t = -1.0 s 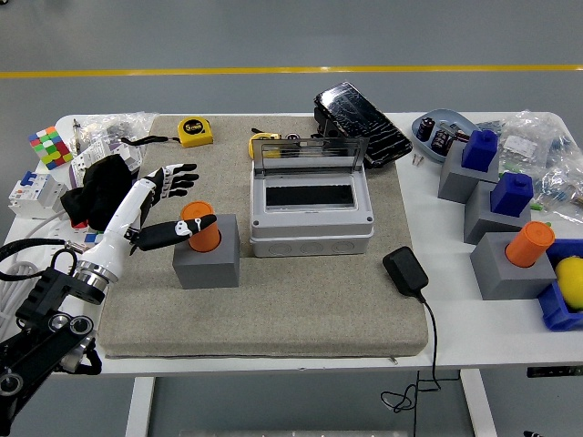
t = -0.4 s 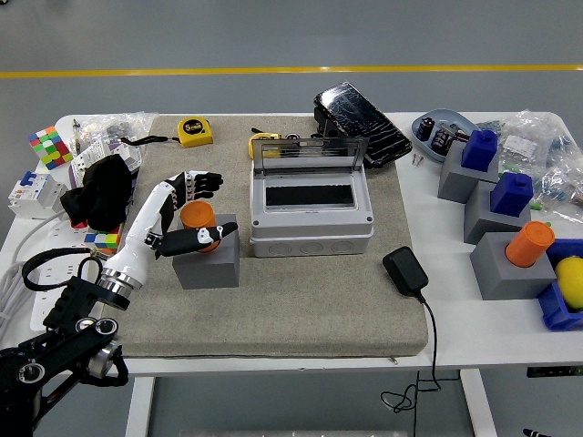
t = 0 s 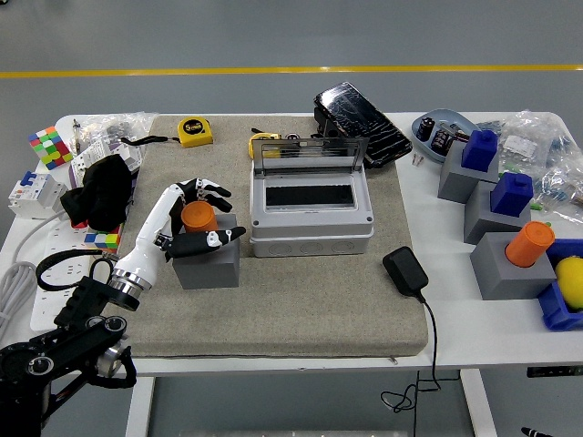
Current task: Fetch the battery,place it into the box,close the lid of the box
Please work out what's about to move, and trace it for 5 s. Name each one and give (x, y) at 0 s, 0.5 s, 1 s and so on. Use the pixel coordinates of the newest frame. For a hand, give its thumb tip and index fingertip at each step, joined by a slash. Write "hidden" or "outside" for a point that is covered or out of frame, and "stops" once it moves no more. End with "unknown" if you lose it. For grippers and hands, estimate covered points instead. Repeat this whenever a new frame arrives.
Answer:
orange cylindrical battery: (201, 227) (203, 227) (194, 225) (216, 196) (288, 198) (319, 192) (320, 190) (297, 197) (288, 203) stops
transparent box lid: (310, 155) (310, 155) (310, 155) (310, 155) (310, 155) (310, 155) (310, 155) (309, 151) (309, 156) (309, 161) (307, 185)
left robot hand: (244, 230)/(230, 194) (247, 227)/(231, 195) (239, 212)/(212, 213) (268, 197)/(240, 189) (335, 229)/(325, 175) (354, 226)/(358, 170) (361, 224)/(361, 168) (358, 216)/(370, 162) (363, 192)/(358, 128) (333, 200)/(325, 145) (326, 227)/(317, 179)

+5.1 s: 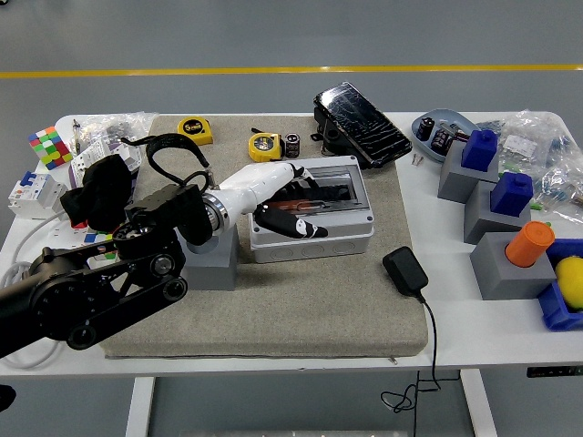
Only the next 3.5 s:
left robot hand: (326, 233)/(317, 187) (304, 168)/(291, 123) (159, 96)/(154, 77) (98, 99)/(95, 91) (98, 99)/(95, 92) (103, 101)/(97, 93) (104, 100)/(97, 91) (101, 96)/(94, 86)

